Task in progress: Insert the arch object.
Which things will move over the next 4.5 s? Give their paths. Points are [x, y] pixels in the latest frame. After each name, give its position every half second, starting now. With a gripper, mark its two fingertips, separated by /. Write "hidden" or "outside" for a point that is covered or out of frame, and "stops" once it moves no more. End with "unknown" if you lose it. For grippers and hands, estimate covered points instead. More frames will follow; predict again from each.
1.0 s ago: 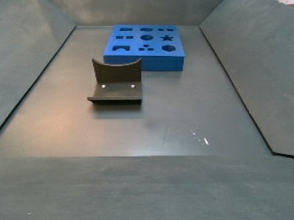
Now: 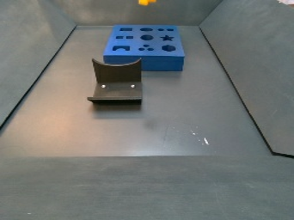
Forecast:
orange arch block: [147, 1] [138, 6] [128, 12] [120, 21] [121, 27] [122, 28] [123, 29] [122, 31] [117, 37] [119, 42]
robot gripper: outside outside [129, 6]/[129, 3] [120, 18]/[121, 15] [121, 25]/[121, 21] [122, 26]/[122, 22] [123, 27]/[123, 23] [122, 29]/[123, 25] [117, 34]/[117, 30] [119, 40]/[119, 36]

